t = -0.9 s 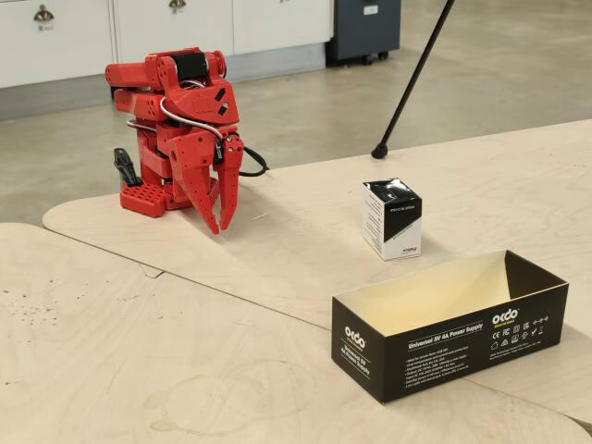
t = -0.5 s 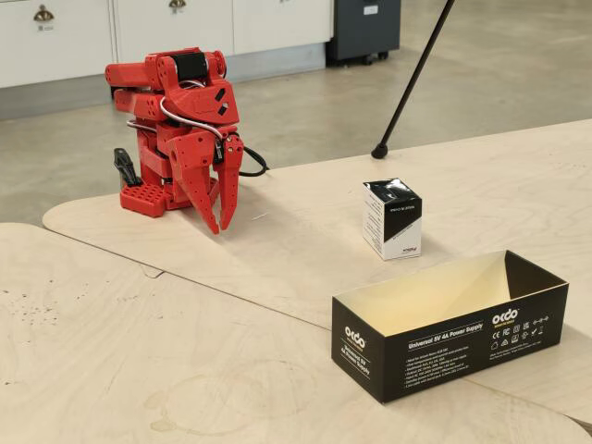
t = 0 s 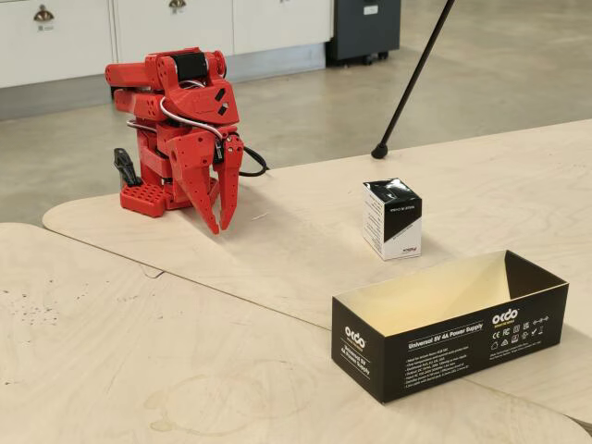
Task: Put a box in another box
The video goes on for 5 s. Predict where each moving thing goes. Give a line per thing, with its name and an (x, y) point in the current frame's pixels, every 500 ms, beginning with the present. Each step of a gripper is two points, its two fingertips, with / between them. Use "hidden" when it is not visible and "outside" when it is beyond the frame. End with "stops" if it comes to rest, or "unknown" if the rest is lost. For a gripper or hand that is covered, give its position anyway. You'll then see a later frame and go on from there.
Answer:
red robot gripper: (217, 233)/(224, 229) (217, 233)/(224, 229) (217, 233)/(224, 230) (217, 234)/(224, 230) (216, 231)/(227, 226) (216, 204)/(245, 196) (264, 133)/(313, 119) (338, 120)/(399, 101) (352, 158)/(416, 138) (366, 196)/(433, 175) (366, 222)/(423, 207)

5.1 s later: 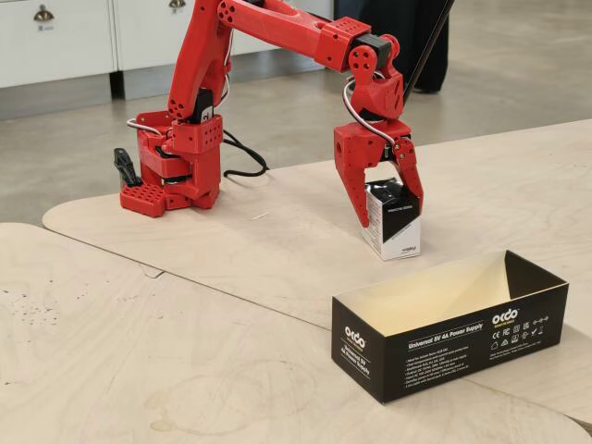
small black and white box: (391, 218) (381, 197) (407, 147) (437, 171) (457, 228) (474, 284) (470, 288) stops
red robot gripper: (365, 227)/(419, 214) (356, 204)/(404, 191) (380, 152)/(433, 141) (407, 169)/(466, 165) (426, 223)/(482, 223) (437, 243)/(490, 213) (415, 203)/(487, 161) (309, 160)/(332, 149) (254, 204)/(262, 200) (241, 223)/(248, 219) (235, 230)/(241, 227)

